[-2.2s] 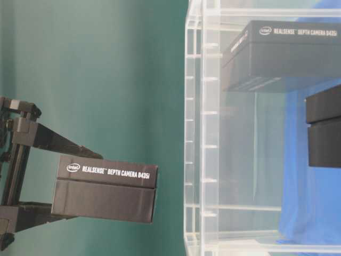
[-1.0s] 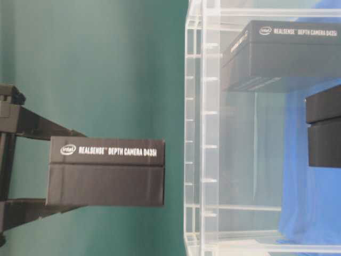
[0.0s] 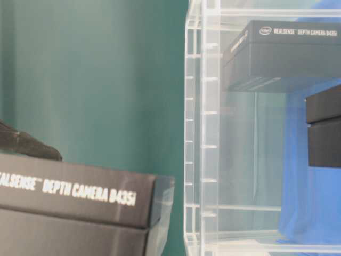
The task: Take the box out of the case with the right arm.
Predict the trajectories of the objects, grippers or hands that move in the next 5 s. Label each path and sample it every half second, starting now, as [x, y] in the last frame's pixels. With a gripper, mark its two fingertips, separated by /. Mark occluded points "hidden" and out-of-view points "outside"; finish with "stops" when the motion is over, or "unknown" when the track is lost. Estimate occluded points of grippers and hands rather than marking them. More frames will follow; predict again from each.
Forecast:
black RealSense camera box: [75, 219] [150, 230] [262, 236] [299, 238] [312, 238] [326, 239] [329, 239] stops
robot's right gripper: [32, 241]/[50, 154] [74, 255]/[89, 167] outside/[213, 210] outside/[332, 215] outside outside outside outside/[228, 183] outside/[153, 145] [98, 159]/[92, 65] [90, 11]/outside

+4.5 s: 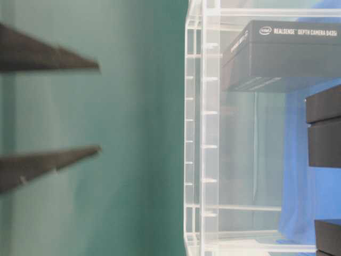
robot's right gripper: [96, 156]/[90, 61] [91, 7]/outside outside outside outside outside outside outside [155, 80]/[162, 29] [158, 94]/[165, 36] [161, 95]/[168, 35]

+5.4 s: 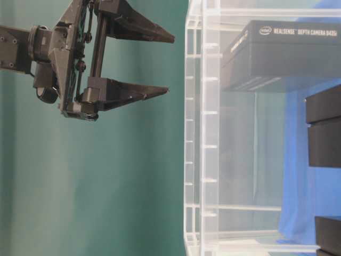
robot's right gripper: [162, 96]/[169, 35] [163, 96]/[170, 35] [163, 97]/[170, 36] [165, 97]/[172, 36] [167, 97]/[173, 36] [180, 100]/[185, 38] [214, 100]/[218, 37] [238, 101]/[241, 39] [241, 101]/[244, 38] [243, 83]/[245, 37] [244, 83]/[245, 37]

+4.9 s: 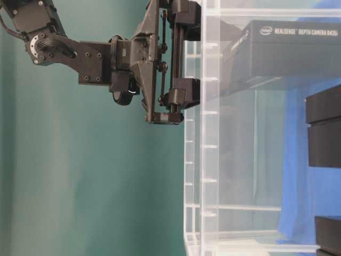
black RealSense camera box: [283, 56] [283, 56] [223, 54] [163, 52] [128, 51] [127, 50] [127, 50] [127, 50] [126, 49] [122, 42] [111, 25]
robot's right gripper: [243, 84]/[245, 38] [243, 84]/[244, 38] [216, 86]/[217, 40] [129, 81]/[131, 36] [99, 79]/[101, 34] [99, 79]/[100, 34] [99, 79]/[100, 34] [99, 79]/[100, 34] [98, 78]/[100, 33] [92, 77]/[94, 28] [69, 43]/outside

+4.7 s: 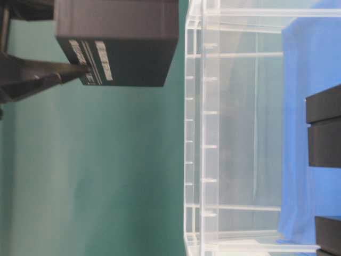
black RealSense camera box: [118, 36] [107, 18] [130, 12] [208, 9] [274, 11] [322, 15] [325, 15] [328, 17] stops
robot's right gripper: [86, 68]/[88, 14] [57, 20]/outside [67, 9]/outside [156, 8]/outside [279, 1]/outside outside outside [312, 21]/outside [143, 15]/outside outside outside

